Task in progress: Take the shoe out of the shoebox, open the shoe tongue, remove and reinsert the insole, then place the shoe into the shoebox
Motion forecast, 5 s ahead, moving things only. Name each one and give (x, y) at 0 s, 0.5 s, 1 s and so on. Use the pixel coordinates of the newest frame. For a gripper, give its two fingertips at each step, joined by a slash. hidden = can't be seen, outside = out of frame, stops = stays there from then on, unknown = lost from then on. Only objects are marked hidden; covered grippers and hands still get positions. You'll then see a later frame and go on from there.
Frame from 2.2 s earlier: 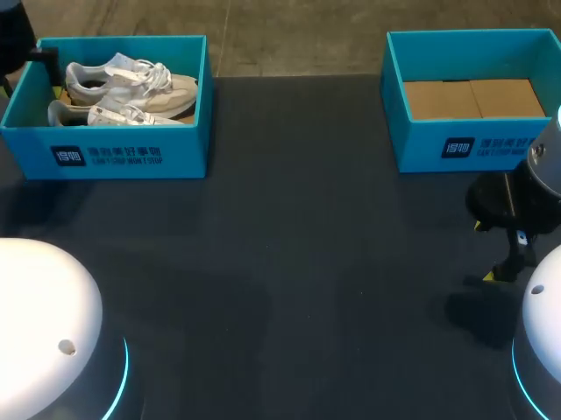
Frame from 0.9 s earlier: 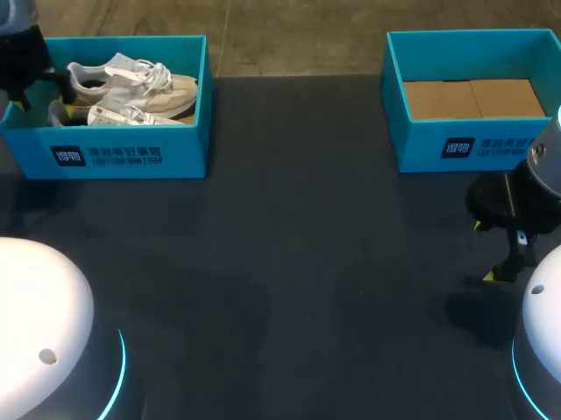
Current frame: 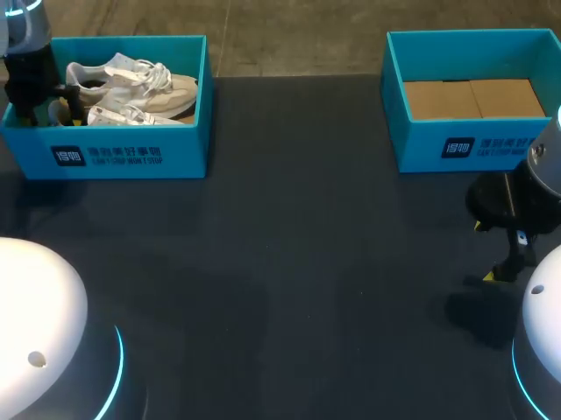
white sneaker with black logo: (117, 126) (117, 126) (117, 126) (117, 126) (115, 120) (107, 111) (97, 100) (92, 90) (86, 74) (75, 56) (91, 81)
robot's left gripper: (76, 128)/(37, 126) (74, 134)/(40, 133) (62, 138)/(51, 138) (61, 137)/(51, 137) (57, 132)/(48, 132) (47, 118)/(38, 117) (34, 107)/(25, 108) (32, 97)/(22, 97) (17, 75)/(7, 75) outside (16, 86)/(5, 86)

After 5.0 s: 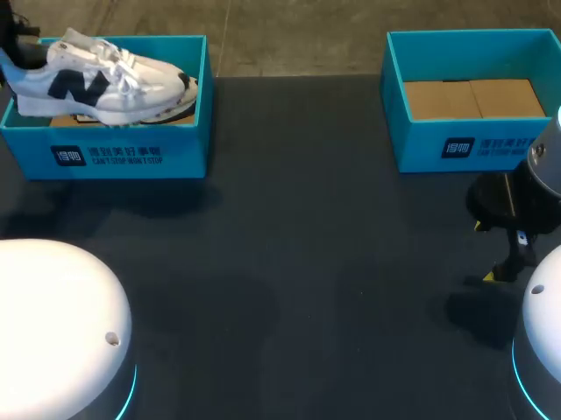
white sneaker with black logo: (91, 81) (143, 134) (194, 193) (208, 216) (222, 246) (247, 269) (273, 278) (292, 287) (295, 291) (292, 294) (289, 296)
robot's left gripper: (16, 86)/(5, 86) (67, 138)/(55, 138) (112, 192)/(99, 192) (117, 204)/(105, 204) (129, 230)/(116, 229) (160, 269)/(149, 269) (190, 276)/(179, 277) (211, 282)/(201, 283) (215, 286)/(205, 287) (212, 290)/(202, 291) (208, 295)/(198, 296)

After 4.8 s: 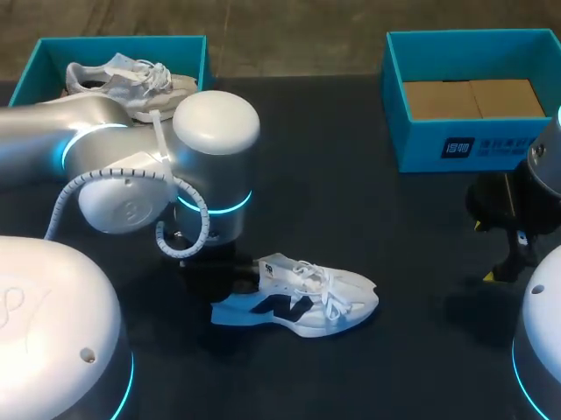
robot's left gripper: (210, 294)/(199, 294) (212, 294)/(195, 296) (229, 284)/(180, 289) (216, 266)/(164, 286) (188, 256)/(139, 285) (182, 245)/(139, 281) (153, 238)/(124, 284) (148, 246)/(127, 291) (151, 245)/(128, 288) (143, 266)/(132, 310) (154, 265)/(143, 306)

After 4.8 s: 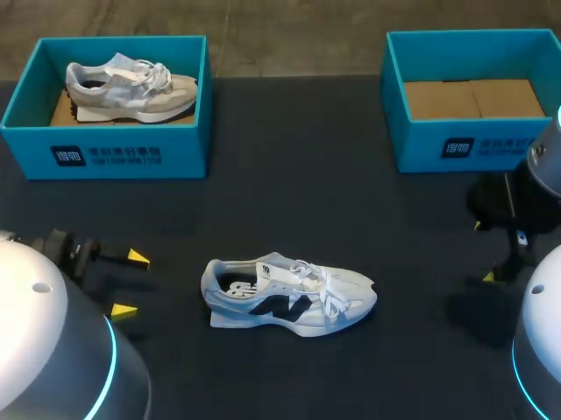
robot's left gripper: (148, 267)/(137, 309) (153, 262)/(144, 301) (165, 269)/(160, 309) (187, 272)/(183, 312) (202, 270)/(199, 311) (211, 269)/(208, 309) (216, 274)/(212, 314) (221, 275)/(218, 315) (228, 276)/(226, 316) (233, 277)/(232, 317) (241, 277)/(240, 316)

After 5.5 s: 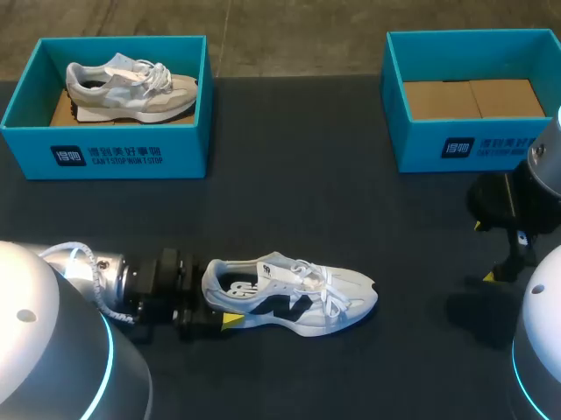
robot's right gripper: (490, 279)/(482, 233) (490, 279)/(482, 233) (489, 277)/(482, 231) (445, 270)/(458, 228) (427, 264)/(456, 227) (391, 266)/(440, 245) (366, 266)/(423, 262) (337, 282)/(395, 279) (304, 275)/(360, 268) (280, 279)/(334, 271) (254, 279)/(306, 271)

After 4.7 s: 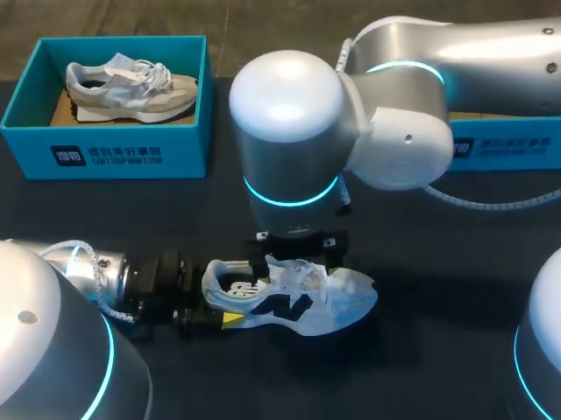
robot's right gripper: (270, 280)/(324, 272) (244, 281)/(295, 272) (229, 287)/(278, 274) (240, 290)/(285, 270) (258, 286)/(298, 261) (264, 284)/(304, 261) (271, 283)/(313, 261) (283, 279)/(311, 266) (288, 281)/(303, 275) (297, 278)/(298, 278) (327, 274)/(328, 274)

